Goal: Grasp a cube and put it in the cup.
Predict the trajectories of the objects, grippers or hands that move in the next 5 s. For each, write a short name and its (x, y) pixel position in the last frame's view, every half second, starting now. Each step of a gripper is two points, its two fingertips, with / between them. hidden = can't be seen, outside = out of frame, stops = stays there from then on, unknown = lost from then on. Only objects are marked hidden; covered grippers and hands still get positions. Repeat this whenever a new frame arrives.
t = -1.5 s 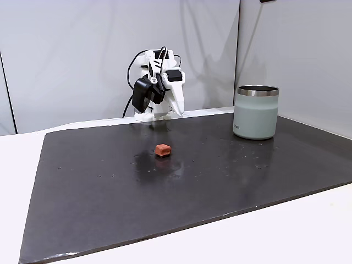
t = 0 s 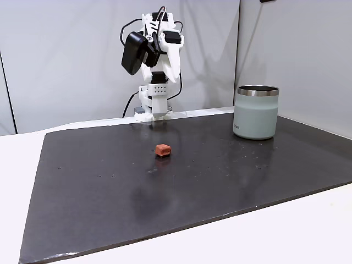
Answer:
small red cube: (163, 150) (163, 150) (163, 150) (163, 150) (163, 150) (163, 150) (163, 150) (163, 150) (159, 148) (165, 124) (170, 99)
white robot gripper: (174, 82)/(176, 81) (155, 91)/(156, 92) (161, 111)/(163, 111) (162, 117)/(164, 118) (160, 122)/(164, 125) (159, 132)/(167, 138) (157, 141)/(170, 151) (157, 146)/(169, 156) (157, 146)/(163, 152) (162, 123)/(169, 127) (166, 99)/(175, 102)

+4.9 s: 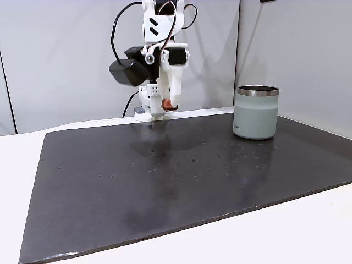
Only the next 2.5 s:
small red cube: (169, 104) (171, 78) (211, 68) (241, 76) (260, 82) (262, 84)
white robot gripper: (166, 104)/(174, 107) (167, 78)/(176, 79) (207, 69)/(218, 69) (236, 77)/(248, 76) (254, 82)/(268, 81) (256, 83)/(271, 81)

